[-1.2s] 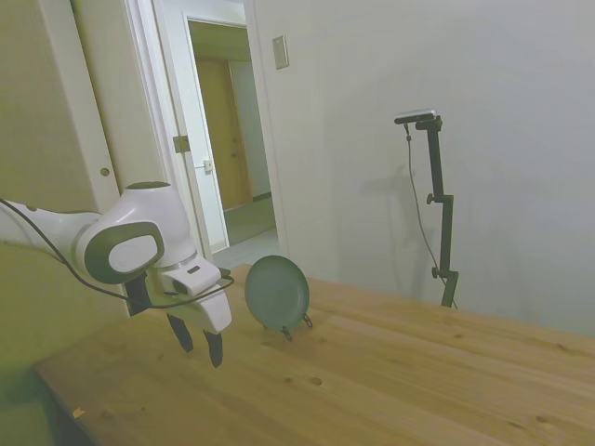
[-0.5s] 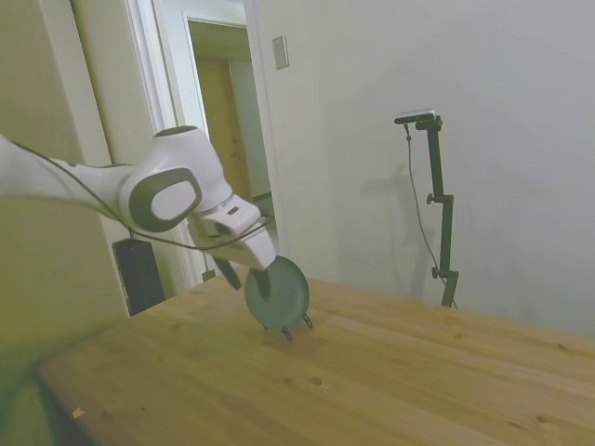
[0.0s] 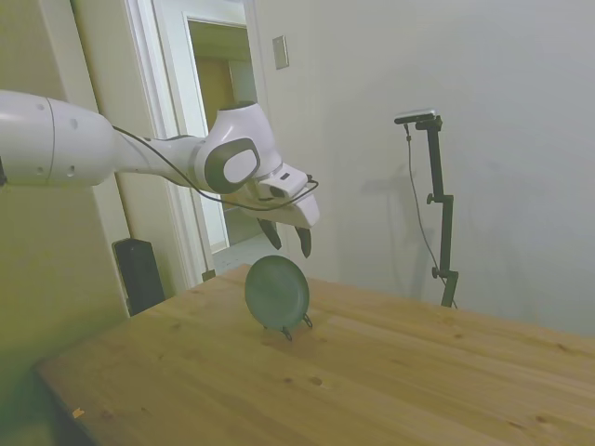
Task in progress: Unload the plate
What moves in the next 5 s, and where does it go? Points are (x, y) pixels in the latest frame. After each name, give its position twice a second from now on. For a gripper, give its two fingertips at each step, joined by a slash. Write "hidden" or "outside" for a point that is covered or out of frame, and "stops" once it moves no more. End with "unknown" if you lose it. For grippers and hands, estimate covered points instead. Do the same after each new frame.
green plate: (277, 293) (277, 293) (277, 293) (277, 293) (277, 293) (277, 293) (276, 292) (274, 291) (274, 282) (266, 255) (245, 262)
gripper: (307, 254)/(281, 246) (292, 248)/(265, 239) (272, 251)/(247, 238) (271, 263)/(247, 246) (268, 268)/(245, 251) (266, 266)/(245, 251) (262, 264)/(248, 254) (259, 260)/(256, 258) (257, 255)/(257, 255) (251, 223)/(251, 223) (210, 211)/(210, 211)

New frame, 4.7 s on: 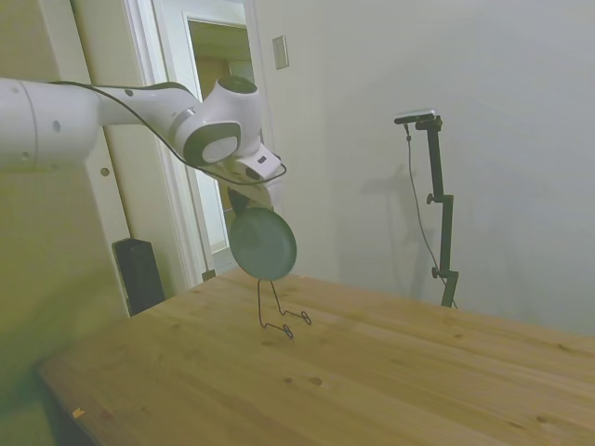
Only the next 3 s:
green plate: (263, 243) (233, 274) (212, 303) (228, 328) (242, 351) (246, 361) (247, 363)
gripper: (239, 213)/(239, 213) (188, 221)/(188, 221) (186, 274)/(186, 274) (206, 309)/(206, 309) (211, 320)/(211, 320) (211, 337)/(211, 337) (215, 334)/(215, 334)

